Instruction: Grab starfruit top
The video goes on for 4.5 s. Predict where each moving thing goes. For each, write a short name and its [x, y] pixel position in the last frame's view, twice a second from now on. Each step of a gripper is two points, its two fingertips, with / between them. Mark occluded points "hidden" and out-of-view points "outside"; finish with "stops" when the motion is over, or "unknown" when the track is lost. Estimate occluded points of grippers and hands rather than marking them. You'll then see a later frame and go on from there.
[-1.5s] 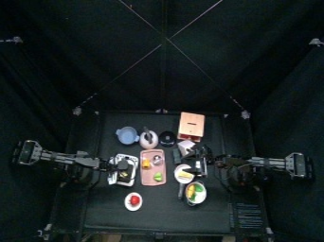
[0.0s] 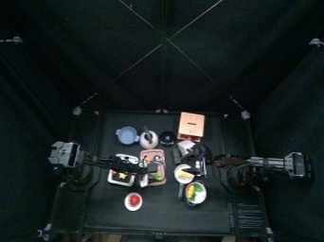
robot's left gripper: [156, 172]/[156, 183] [159, 173]/[160, 184] [160, 173]/[160, 184] [160, 173]/[160, 184] [160, 173]/[160, 184] [160, 174]/[160, 184] [160, 175]/[160, 182] [161, 173]/[160, 185] [165, 172]/[164, 184] [165, 173]/[164, 183]

